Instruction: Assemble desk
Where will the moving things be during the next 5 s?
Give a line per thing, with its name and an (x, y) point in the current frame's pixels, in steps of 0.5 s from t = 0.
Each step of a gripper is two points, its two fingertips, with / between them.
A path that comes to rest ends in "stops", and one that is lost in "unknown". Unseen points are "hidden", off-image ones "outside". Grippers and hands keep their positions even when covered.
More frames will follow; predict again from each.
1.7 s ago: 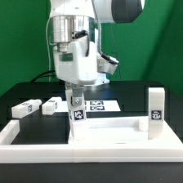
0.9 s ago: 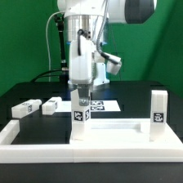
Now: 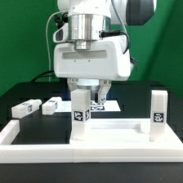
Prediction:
robot gripper: (100, 104)/(77, 101) (93, 104)/(78, 101) (86, 105)/(79, 101) (79, 106)/(79, 102) (85, 106)/(74, 103) (91, 106)/(69, 104) (92, 106)/(67, 104) (85, 105)/(71, 103) (80, 106)/(78, 102) (76, 107)/(83, 102) (78, 108)/(85, 102)

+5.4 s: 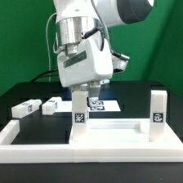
robot gripper: (93, 108)/(80, 104) (98, 106)/(76, 104) (103, 104)/(73, 105) (108, 102)/(69, 105) (98, 103)/(68, 105) (91, 105)/(69, 104) (86, 106)/(71, 103) (84, 108)/(80, 103) (81, 108)/(85, 103) (80, 107)/(87, 101) (88, 97)/(99, 90)

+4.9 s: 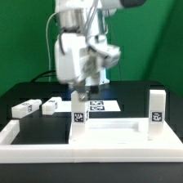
robot gripper: (83, 101)/(95, 93) (103, 86)/(111, 79) (104, 90)/(111, 83) (111, 102)/(114, 93) (113, 112)/(113, 103) (111, 119)/(111, 109) (109, 125)/(108, 116) (109, 128)/(106, 119) (109, 127)/(107, 120) (107, 125)/(106, 122) (105, 124)/(104, 121)

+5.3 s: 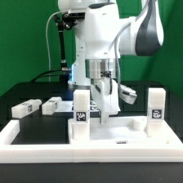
white tagged desk leg: (82, 115) (95, 114) (114, 113) (130, 111) (143, 107) (133, 104) (124, 100) (137, 102) (140, 102) (145, 102) (147, 102)
white tagged desk leg: (156, 112) (147, 105) (140, 101) (128, 97) hidden hidden (64, 98) (73, 102) (76, 102) (81, 102) (83, 102)
white rectangular desk top: (115, 134) (109, 129) (106, 128) (106, 126) (106, 125) (96, 126) (86, 126) (104, 130) (108, 131) (114, 131) (115, 131)
robot gripper: (104, 124)/(102, 121) (90, 123)/(85, 121) (82, 123)/(76, 121) (81, 124)/(73, 123) (84, 125)/(77, 129) (84, 128)/(83, 128) (83, 131)/(88, 127) (110, 135)/(110, 131) (113, 136)/(113, 132) (119, 136)/(119, 132) (120, 136)/(121, 132)

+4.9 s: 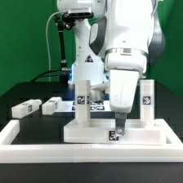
white tagged desk leg: (147, 102) (148, 102) (149, 103) (147, 102) (146, 102) (146, 100) (146, 101) (144, 104) (145, 106) stops
white tagged desk leg: (83, 102) (83, 103) (83, 103) (82, 102) (82, 102) (83, 101) (83, 101) (80, 104) (80, 106) stops
white rectangular desk top: (115, 131) (116, 132) (117, 132) (115, 131) (113, 130) (115, 128) (116, 130) (113, 133) (114, 136) stops
robot gripper: (120, 136)/(120, 132) (122, 137)/(122, 132) (125, 137)/(125, 132) (121, 136)/(121, 132) (118, 135)/(118, 131) (121, 133)/(121, 129) (121, 135)/(121, 131) (120, 140)/(120, 135) (120, 142)/(120, 137) (119, 143)/(119, 135) (111, 128)/(114, 122)

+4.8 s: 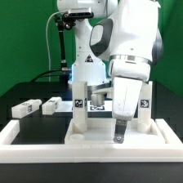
robot gripper: (118, 143)/(118, 134) (100, 106)/(107, 105) (78, 75)/(94, 80) (46, 71)/(72, 75) (29, 74)/(60, 77) (23, 82)/(55, 84) (19, 91)/(51, 91) (25, 98)/(54, 98) (30, 103)/(57, 102) (33, 104)/(58, 104) (34, 106)/(58, 105)

